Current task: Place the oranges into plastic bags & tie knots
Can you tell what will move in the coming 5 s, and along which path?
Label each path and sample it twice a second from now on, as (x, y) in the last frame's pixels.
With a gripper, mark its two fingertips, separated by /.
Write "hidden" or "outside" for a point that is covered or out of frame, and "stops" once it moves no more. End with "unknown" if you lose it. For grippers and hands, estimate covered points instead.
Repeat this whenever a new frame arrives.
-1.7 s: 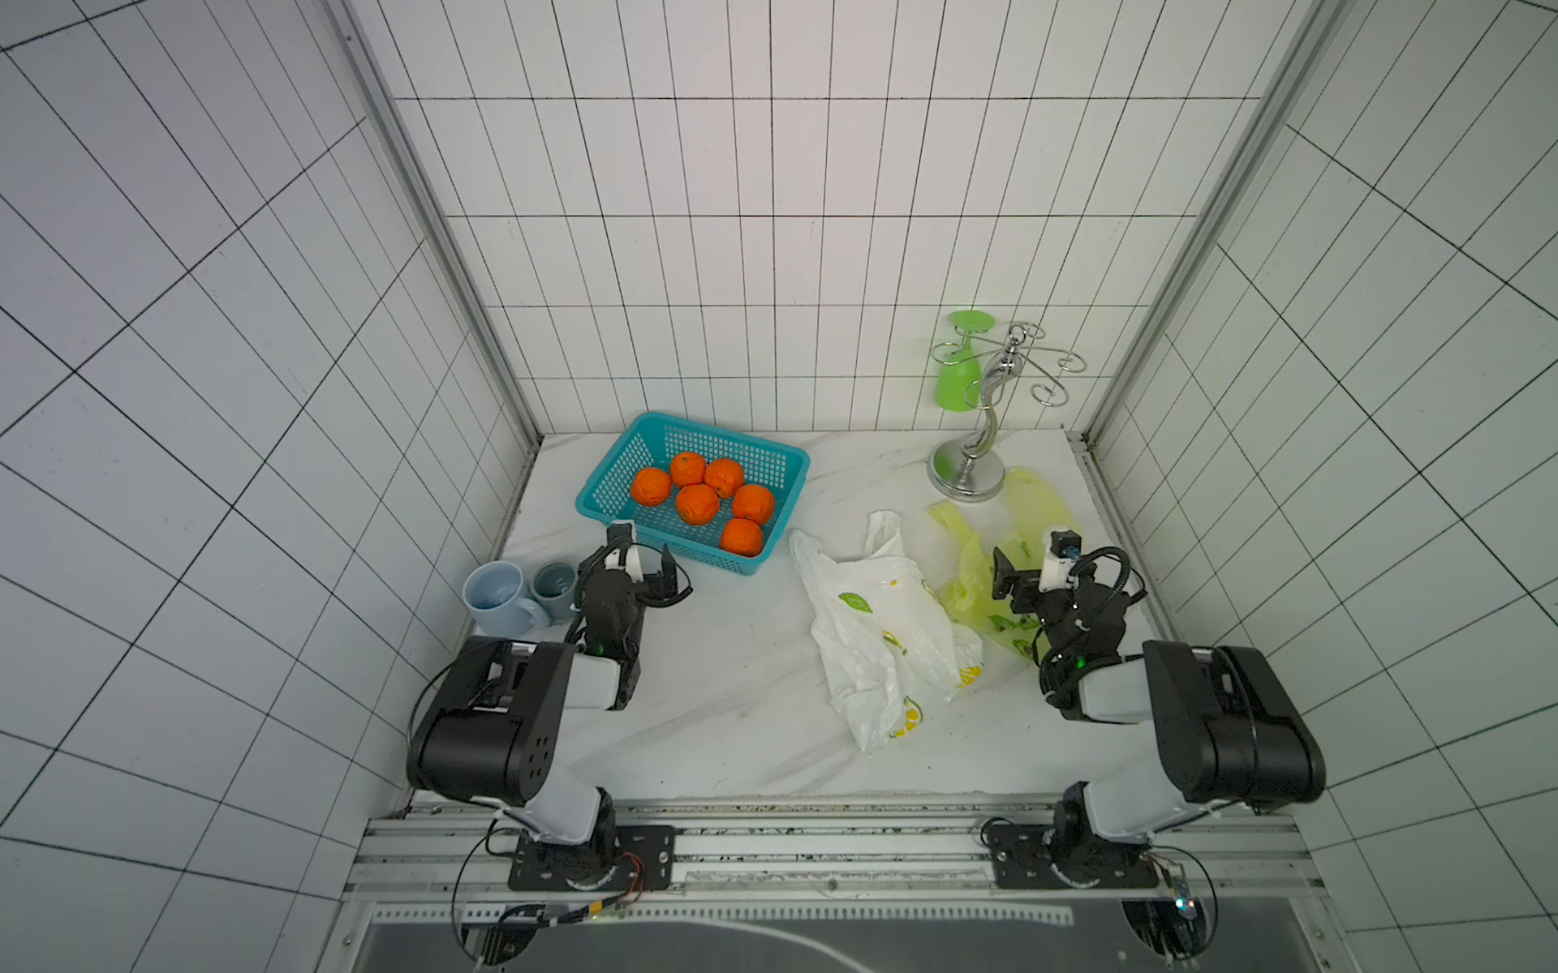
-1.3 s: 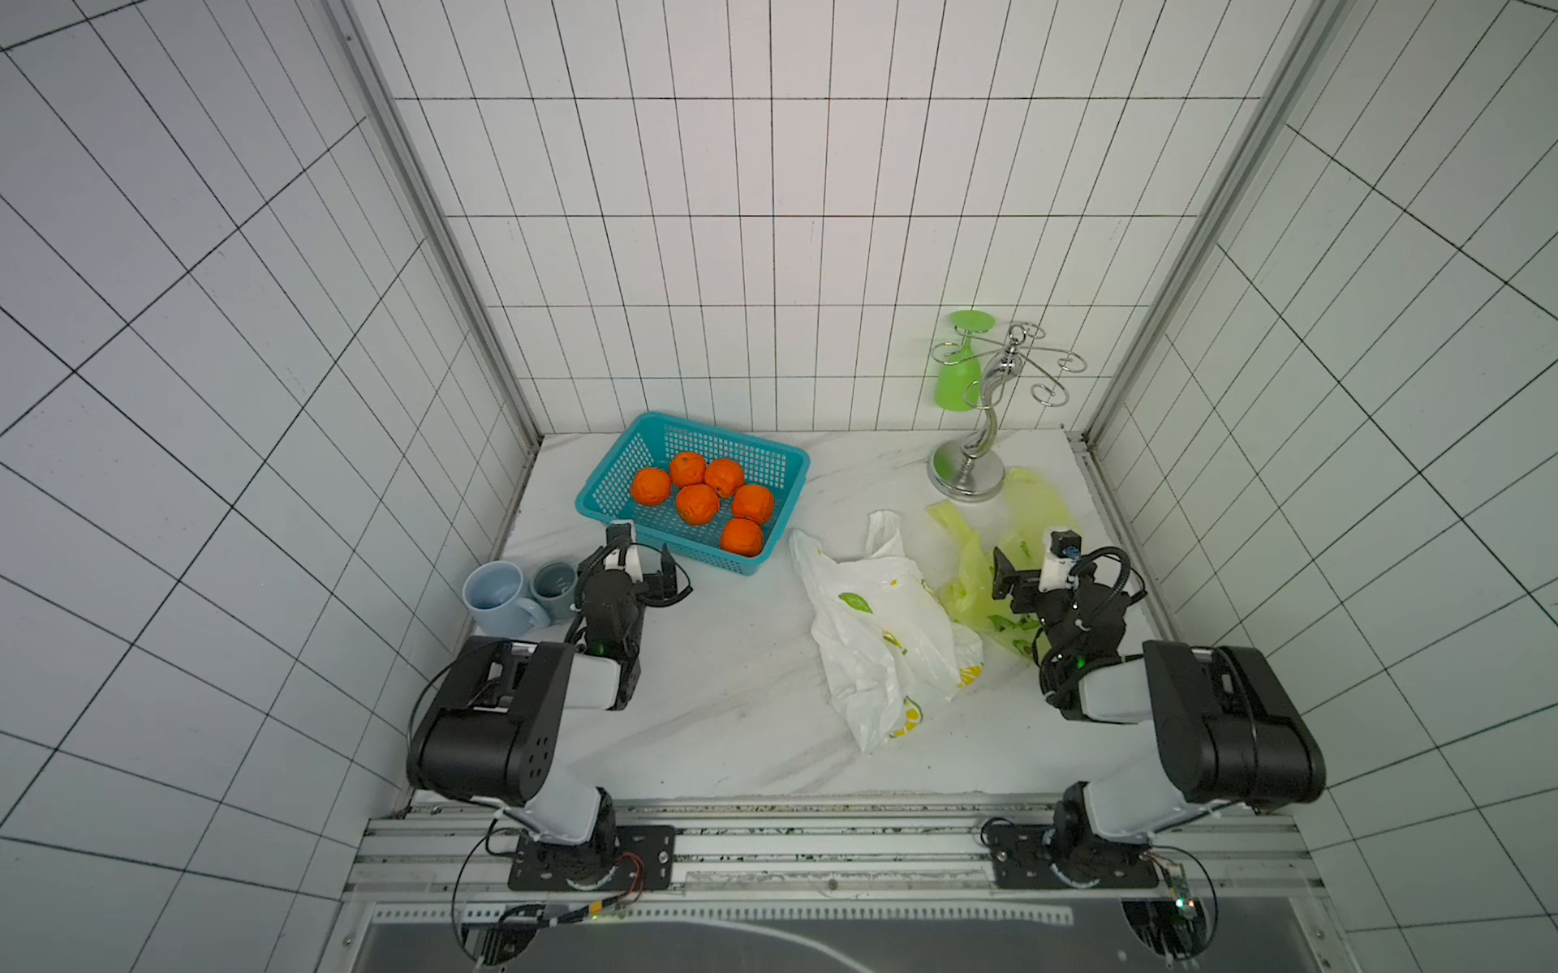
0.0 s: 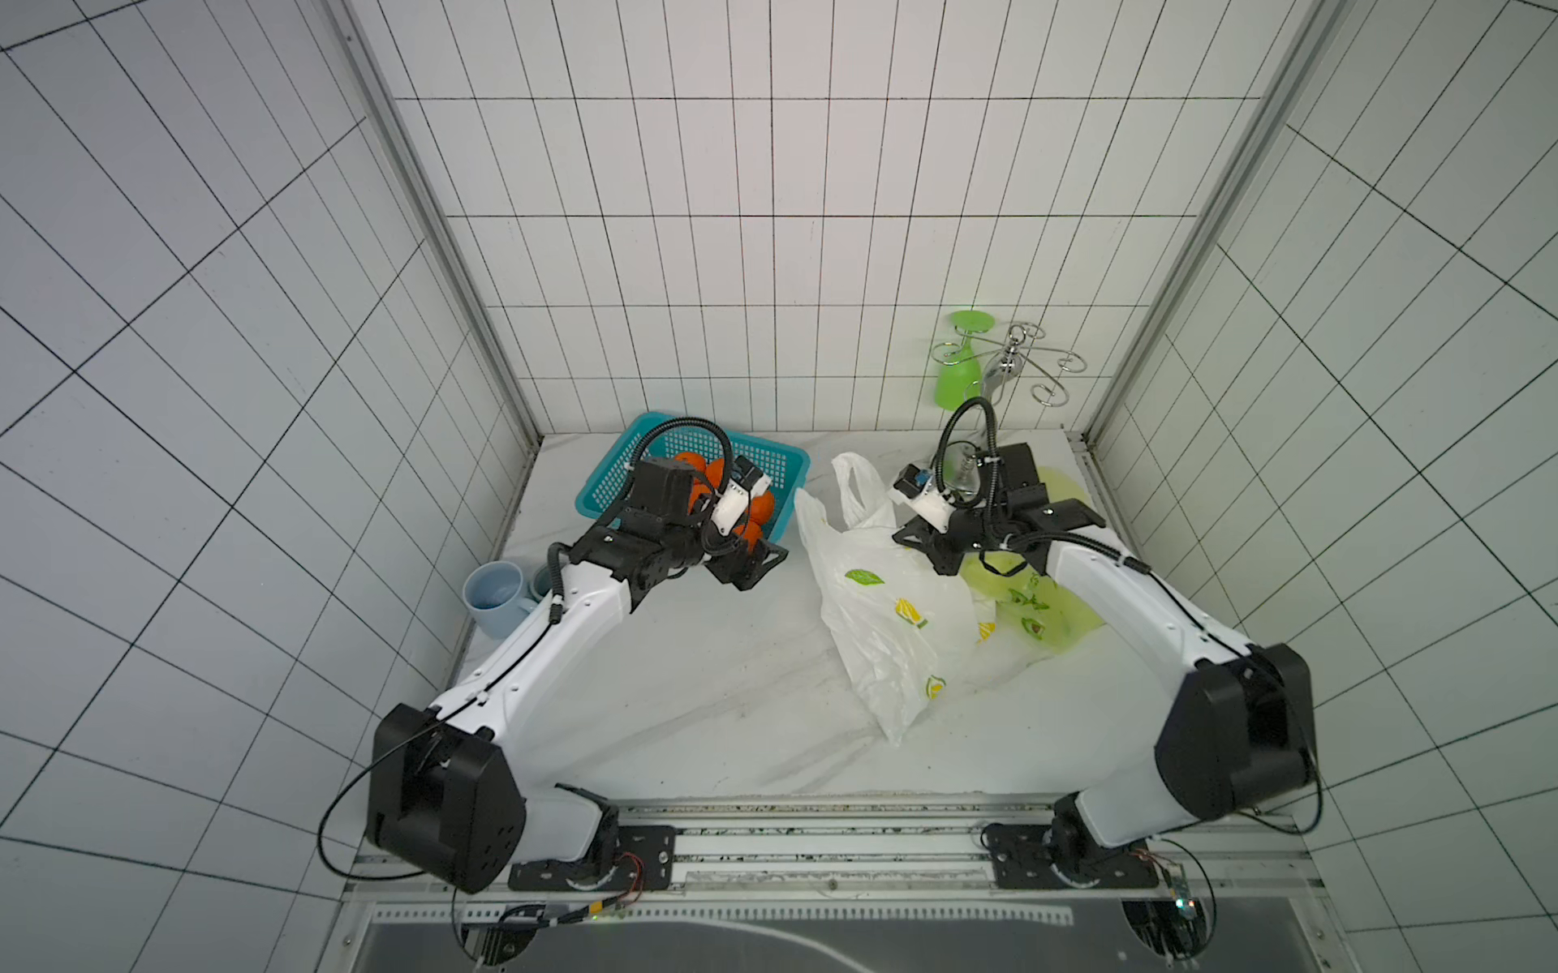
white plastic bag: (891, 603) (893, 589) (899, 560) (927, 536) (927, 576) (925, 553) (932, 535) (929, 525) (921, 519) (920, 518) (909, 510)
yellow-green plastic bag: (1032, 564) (1032, 554) (1029, 547) (1018, 525) (1011, 516) (1012, 508) stops
robot's left gripper: (748, 521)/(785, 554) (789, 444)/(824, 487) (835, 485)/(835, 485) (841, 482)/(841, 482) (836, 507)/(837, 507) (834, 510)/(834, 511) (775, 553)/(777, 565) (801, 522)/(816, 559) (829, 477)/(846, 512) (872, 542)/(892, 577) (939, 595)/(948, 633)
robot's right gripper: (894, 538)/(894, 537) (893, 516)/(893, 516) (892, 524)/(892, 524) (939, 436)/(974, 402) (877, 518)/(909, 474) (920, 499)/(931, 488) (931, 487)/(932, 487) (934, 478)/(935, 477) (918, 472)/(918, 472) (908, 472)/(909, 472) (905, 465)/(905, 465)

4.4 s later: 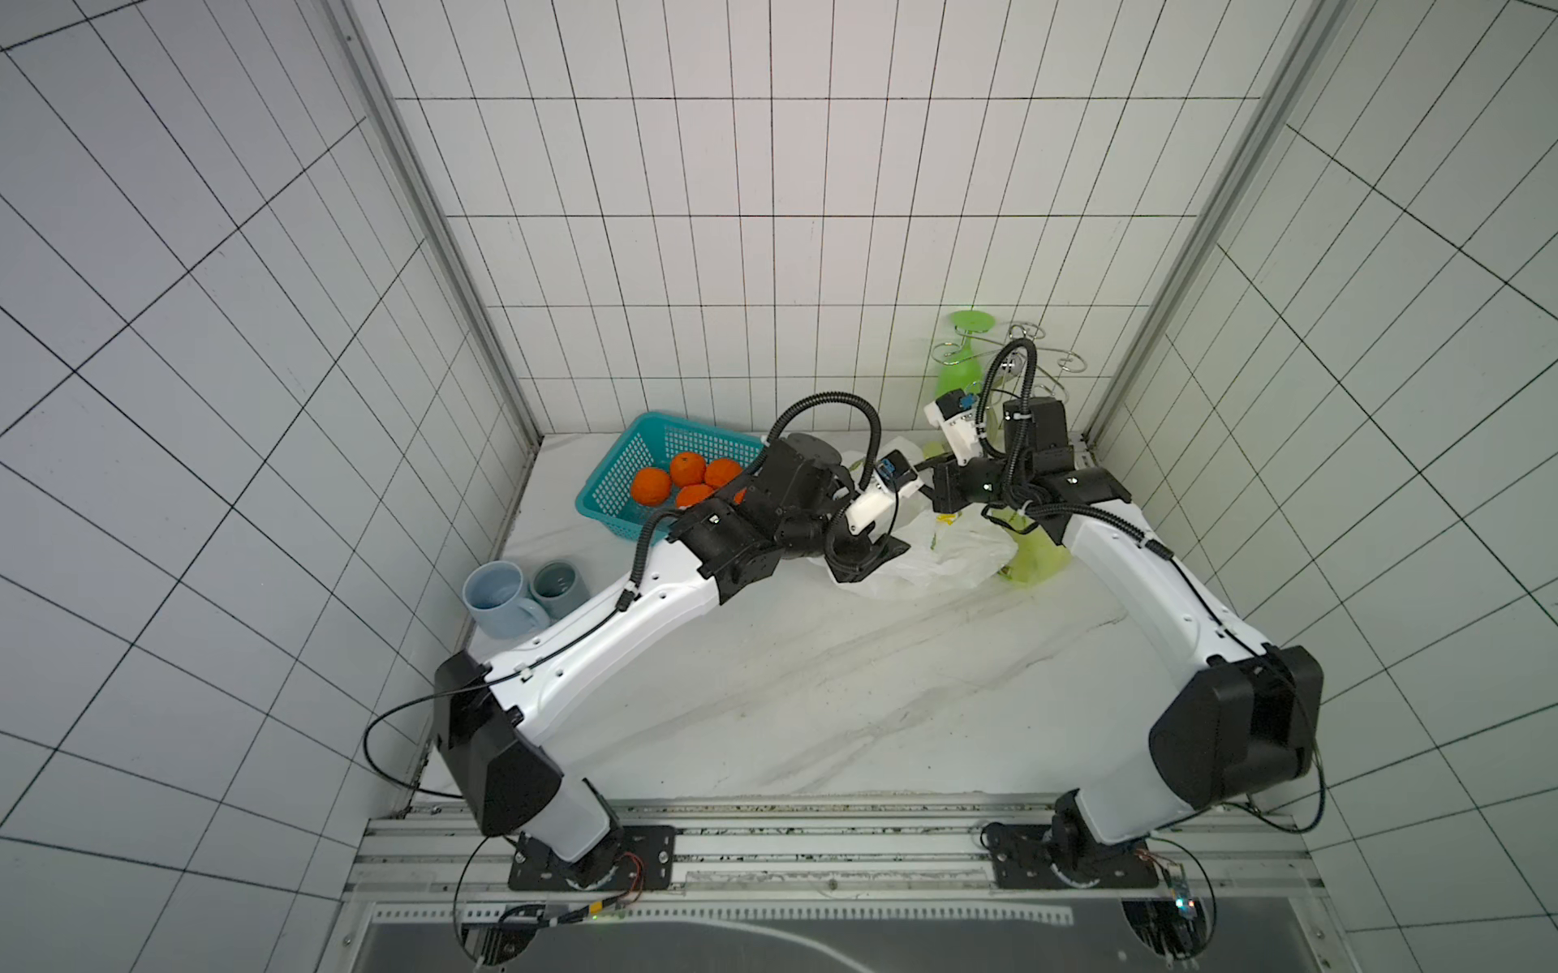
orange: hidden (743, 538) (743, 538) (743, 538) (753, 536) (805, 530) (856, 524) (868, 522) (870, 521) (867, 516) (851, 538)
robot's left gripper: (885, 514)/(906, 549) (930, 588)/(942, 624) (851, 521)/(860, 579) (706, 464)/(737, 482) (723, 520)/(758, 540) (733, 534)/(759, 550) (816, 488)/(833, 534) (889, 516)/(912, 551) (863, 506)/(887, 539) (853, 492)/(881, 520) (835, 520)/(858, 551)
robot's right gripper: (906, 474)/(906, 473) (903, 464)/(904, 464) (909, 479)/(910, 479) (914, 479)/(915, 479) (925, 471)/(925, 471) (924, 475)/(924, 475) (913, 480)/(913, 480) (906, 496)/(907, 496) (896, 506)/(896, 506) (888, 498)/(888, 498) (870, 517)/(870, 517)

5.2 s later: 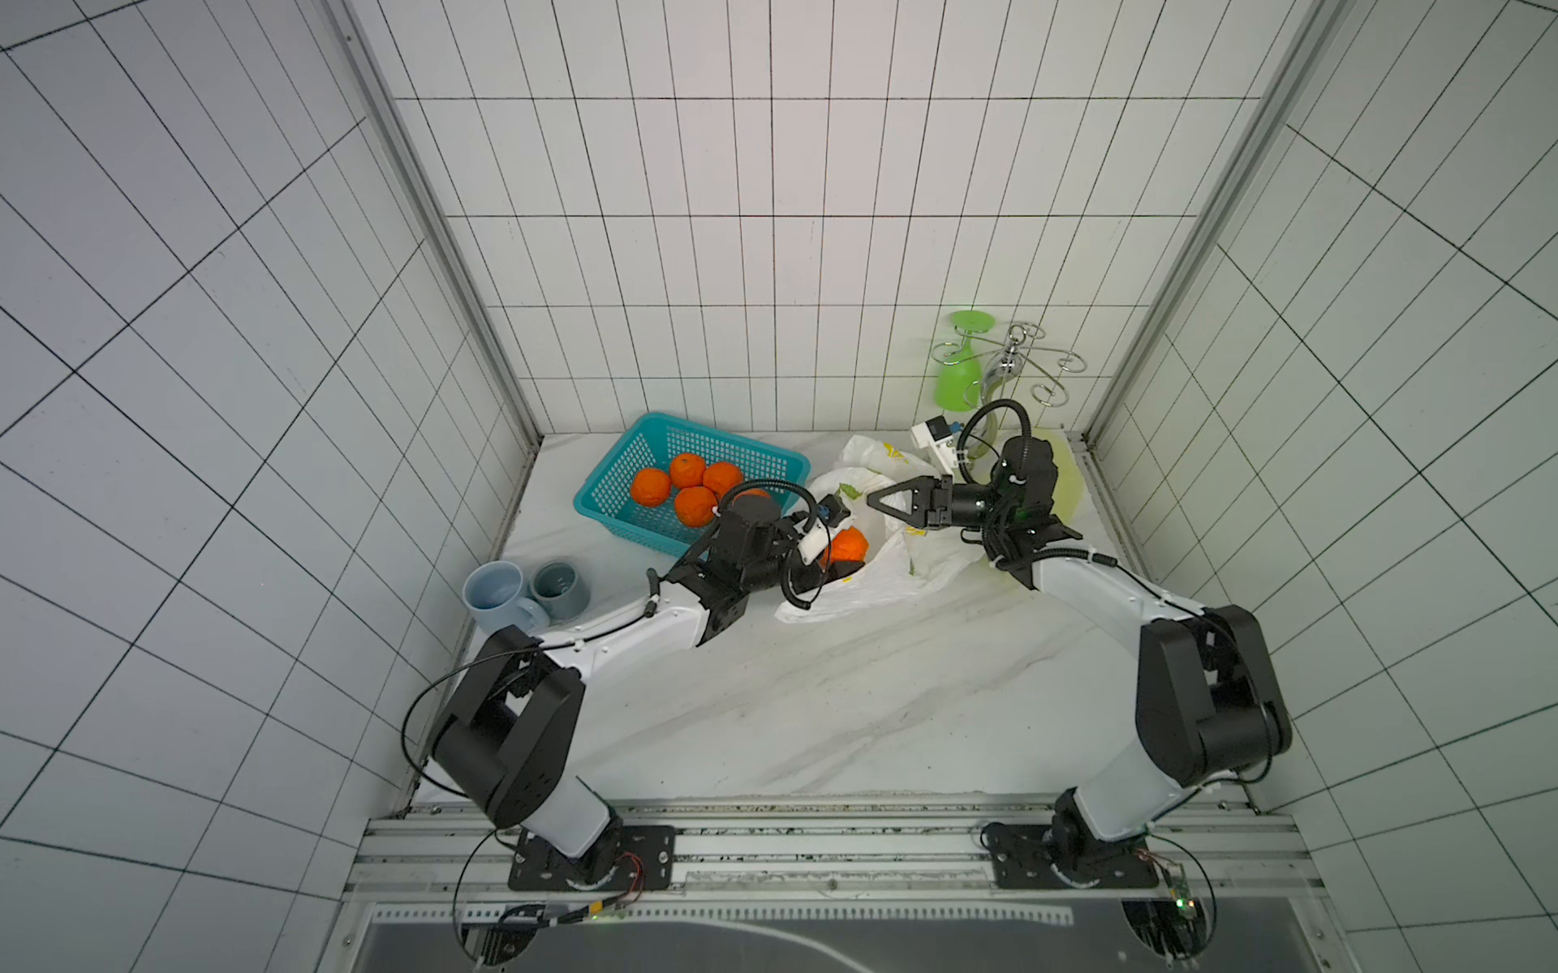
orange: (845, 547) (867, 535) hidden (869, 572) (869, 571) (869, 569) (869, 569) (871, 569) (885, 561) stops
orange: (752, 506) (752, 506) hidden (752, 506) (752, 508) (750, 501) (763, 494) (855, 555) (872, 550) hidden (845, 550)
robot's left gripper: (840, 531)/(861, 564) (864, 512)/(893, 547) (848, 511)/(876, 555) (757, 443)/(784, 468) (734, 484)/(771, 499) (746, 503)/(779, 518) (751, 452)/(780, 473) (856, 543)/(875, 575) (846, 511)/(879, 549) (855, 484)/(881, 525) (688, 453)/(731, 470)
robot's right gripper: (868, 498)/(868, 498) (865, 499)/(865, 499) (875, 501)/(875, 501) (884, 526)/(884, 527) (892, 518)/(892, 518) stops

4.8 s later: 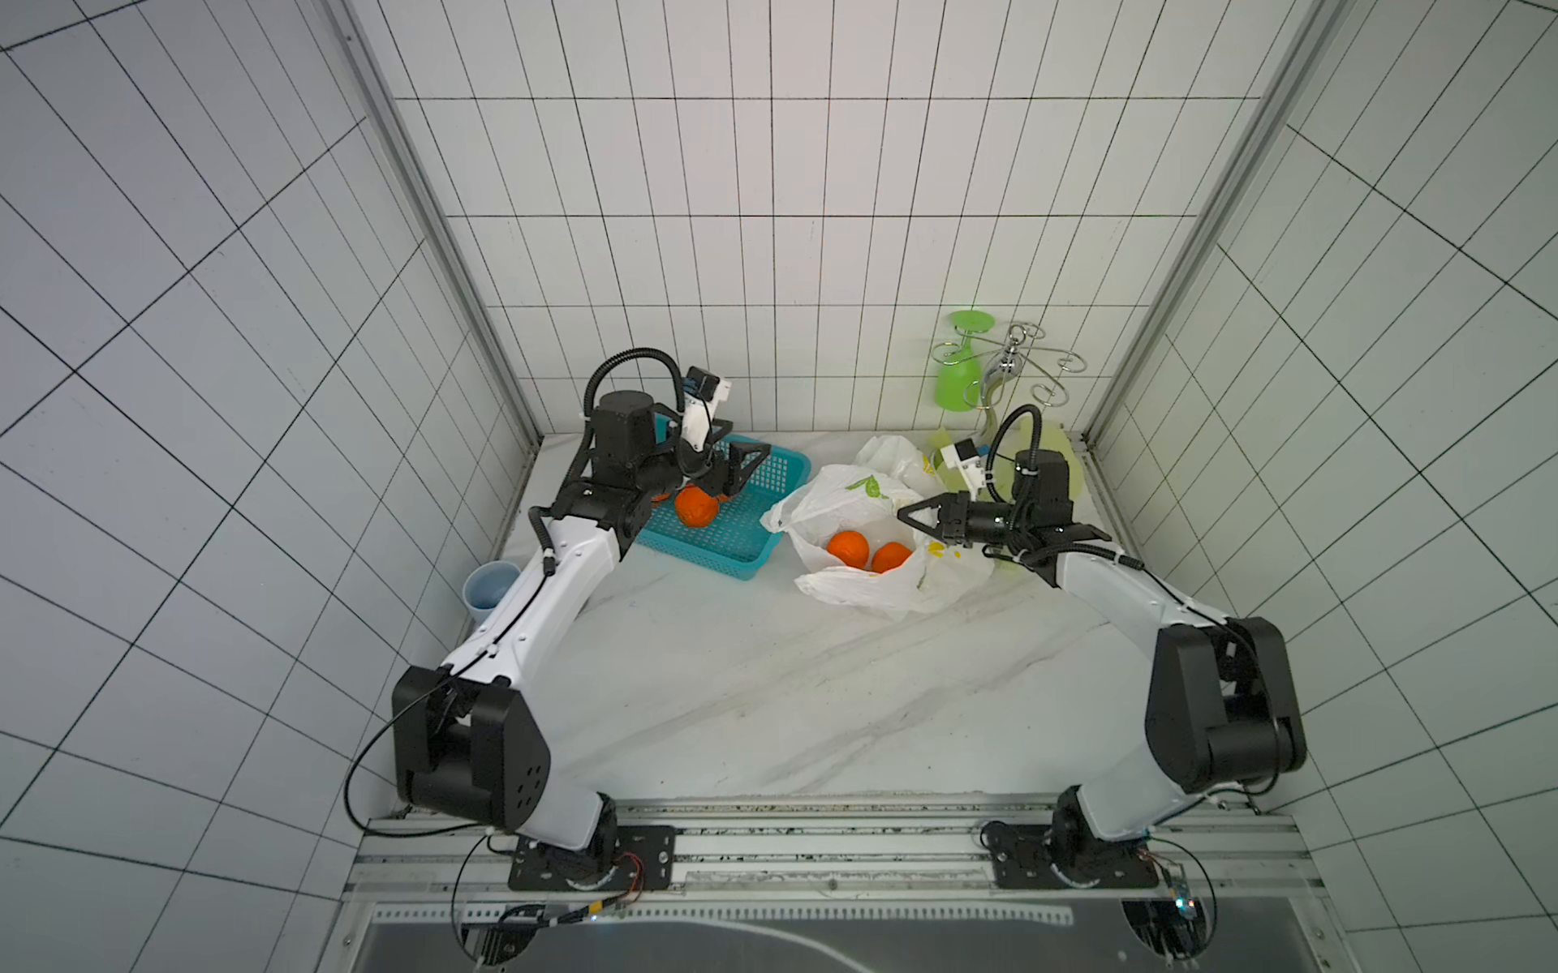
orange: (845, 550) (845, 550) (845, 550) (845, 550) hidden hidden hidden hidden hidden (883, 589) (870, 591)
orange: (696, 506) (696, 508) (711, 496) (782, 506) (879, 537) (886, 542) hidden (852, 559) (855, 561) (862, 568) (847, 570)
robot's left gripper: (737, 430)/(771, 451) (677, 485)/(718, 504) (687, 505)/(717, 518) (788, 477)/(814, 512) (847, 526)/(868, 561) (862, 520)/(893, 560) (876, 504)/(905, 552) (797, 486)/(833, 528) (809, 509)/(809, 509) stops
robot's right gripper: (900, 513)/(900, 513) (900, 513)/(900, 513) (900, 513)/(900, 513) (899, 513)/(900, 513) (902, 518)/(902, 518) (906, 500)/(906, 500) (908, 501)/(908, 501) (908, 503)/(908, 504) (904, 492)/(935, 475) (845, 624)/(846, 555) (825, 657)/(825, 653)

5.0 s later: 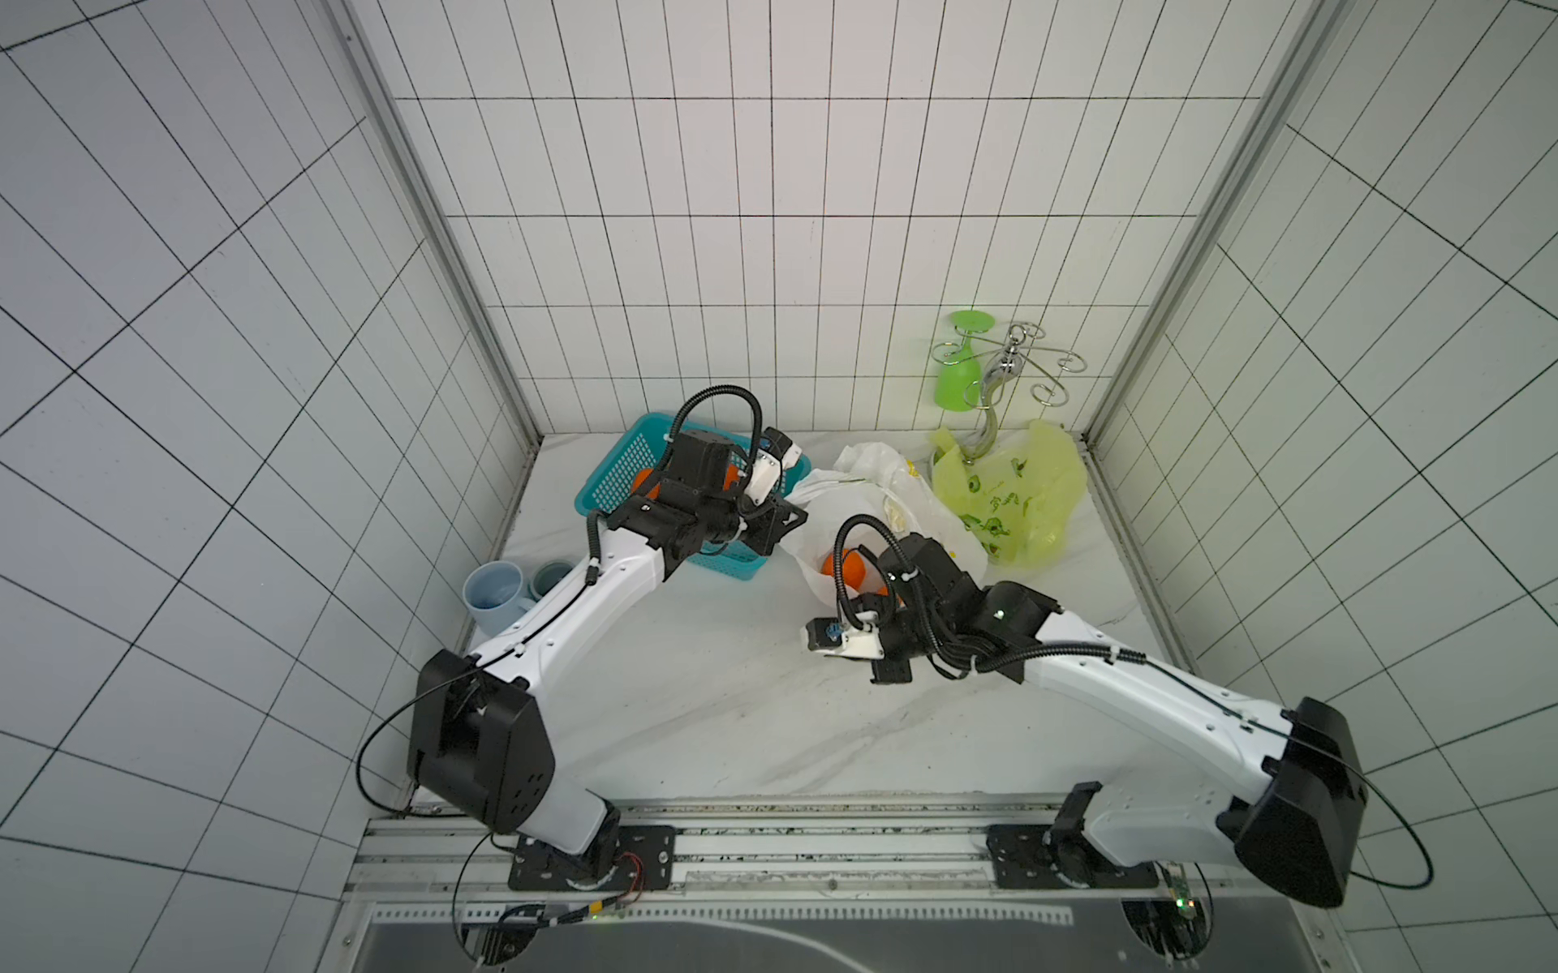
orange: hidden hidden (898, 635) (926, 631) (930, 630) (929, 628) (917, 602) (935, 619) (953, 636) stops
orange: (869, 591) hidden (878, 627) (900, 625) (903, 625) (903, 623) (899, 594) (904, 609) (909, 623) stops
orange: (845, 569) hidden (851, 625) (873, 616) (876, 615) (876, 613) (869, 585) (871, 597) (873, 609) stops
robot's left gripper: (805, 518)/(805, 518) (768, 466)/(768, 466) (754, 449)/(764, 458) (732, 430)/(771, 493) (804, 379)/(842, 429) (840, 374)/(859, 395) (826, 404)/(826, 404) (824, 460)/(825, 460) stops
robot's right gripper: (826, 652)/(826, 652) (931, 450)/(932, 449) (981, 395)/(981, 394) (923, 430)/(923, 429) (921, 435)/(921, 435) (923, 435)/(923, 434) (982, 366)/(983, 366) (991, 357)/(991, 356) (934, 398)/(991, 355) (848, 516)/(873, 450) (827, 530)/(828, 522)

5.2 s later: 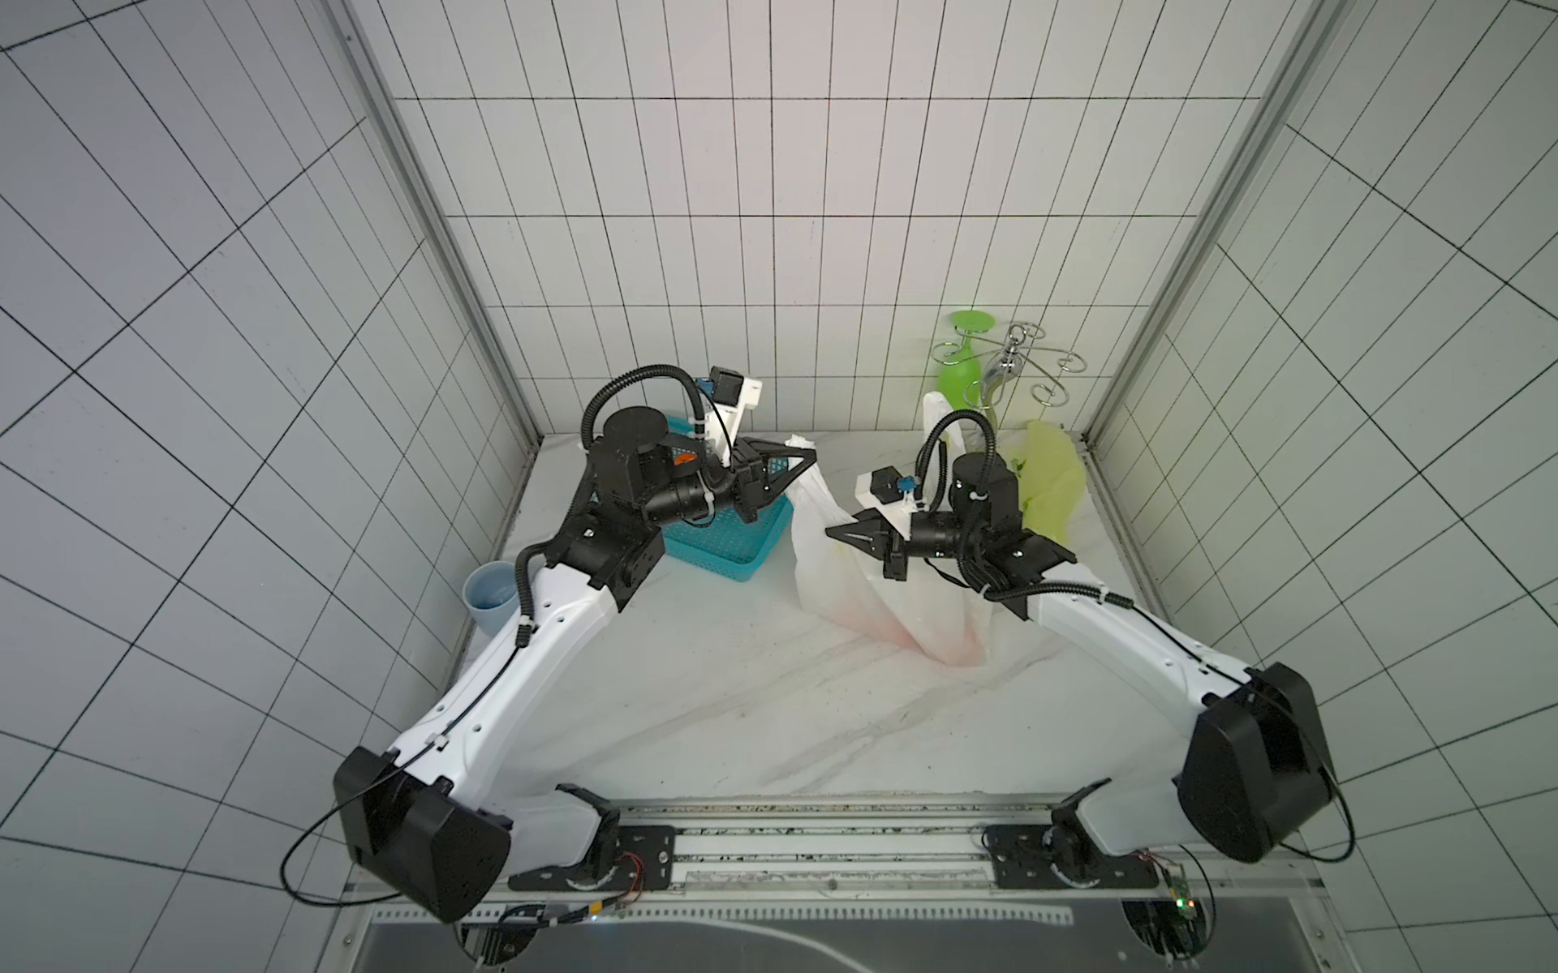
robot's left gripper: (812, 453)/(813, 454) (800, 452)/(818, 476) (791, 470)/(808, 507) (808, 484)/(808, 485) (806, 453)/(806, 453) (791, 444)/(791, 444) (778, 439)/(778, 439) (779, 445)/(779, 444) (790, 452)/(790, 452) stops
robot's right gripper: (827, 529)/(828, 529) (827, 554)/(827, 553) (828, 559)/(828, 558) (826, 534)/(838, 475) (783, 545)/(814, 489) (793, 515)/(819, 492) (805, 522)/(824, 504) (827, 562)/(858, 501) (942, 494)/(981, 449) (889, 517)/(921, 471) (916, 485)/(922, 479)

